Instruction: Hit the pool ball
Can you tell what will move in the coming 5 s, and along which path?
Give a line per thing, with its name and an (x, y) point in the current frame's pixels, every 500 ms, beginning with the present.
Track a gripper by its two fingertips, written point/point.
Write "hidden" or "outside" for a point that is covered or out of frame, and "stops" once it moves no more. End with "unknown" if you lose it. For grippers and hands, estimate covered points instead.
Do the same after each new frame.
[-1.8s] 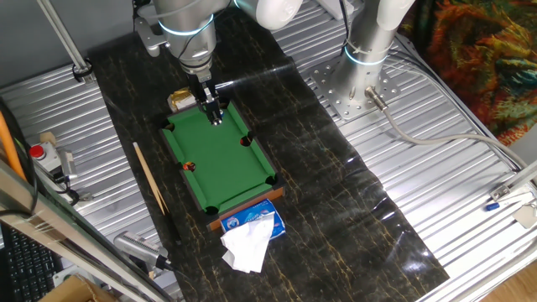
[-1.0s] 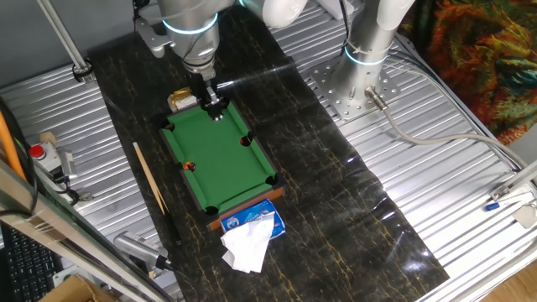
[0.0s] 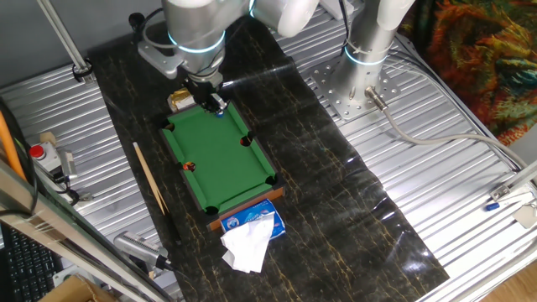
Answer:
gripper: (207, 110)/(206, 110) (206, 110)/(206, 110) (208, 111)/(206, 110) (212, 115)/(202, 105) (212, 115)/(202, 105) (209, 113)/(204, 108) (212, 114)/(202, 105) (211, 115)/(201, 106) (211, 115)/(201, 106) (211, 115)/(202, 105) (184, 122)/(175, 112)

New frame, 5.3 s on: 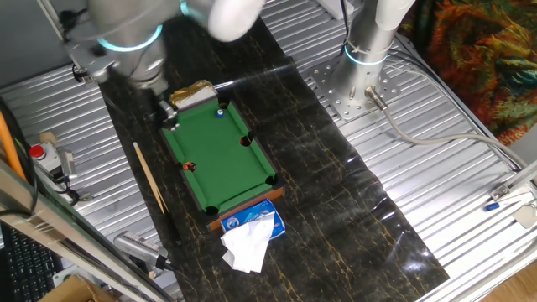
wooden cue stick with black handle: (157, 194) (157, 194) (157, 194) (157, 194) (157, 194) (157, 194) (157, 194) (157, 194) (157, 192) (157, 185) (150, 175)
gripper: (167, 129)/(155, 120) (165, 147)/(150, 142) (161, 170)/(144, 169) (150, 192)/(134, 196) (151, 199)/(136, 206) (160, 207)/(146, 213) (167, 208)/(154, 215) (173, 207)/(160, 213) (175, 207)/(164, 212) (165, 203)/(159, 205) (158, 193)/(152, 194)

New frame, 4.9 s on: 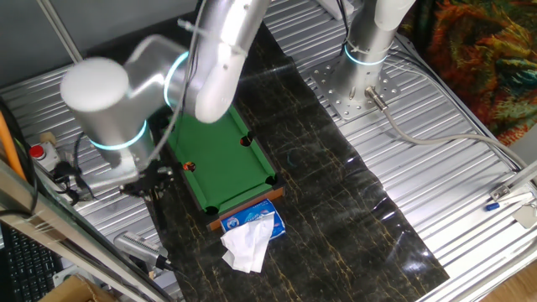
wooden cue stick with black handle: (149, 175) (154, 172) (158, 169) (162, 168) (167, 169) (170, 170) (172, 170) (181, 164) (183, 161) (194, 147) (193, 148)
gripper: (158, 195)/(152, 196) (157, 189)/(150, 189) (158, 184)/(151, 183) (159, 184)/(153, 183) (160, 187)/(154, 185) (165, 182)/(159, 180) (166, 184)/(160, 181) (175, 176)/(170, 173) (177, 175)/(171, 172) (186, 162)/(181, 160) (186, 163)/(181, 161)

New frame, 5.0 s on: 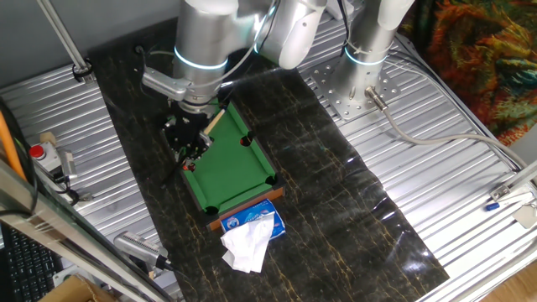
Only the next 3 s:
gripper: (186, 163)/(181, 161) (186, 162)/(181, 159) (187, 164)/(182, 162) (188, 168)/(183, 165) (189, 170)/(185, 168) (191, 172)/(183, 168) (196, 174)/(178, 164)

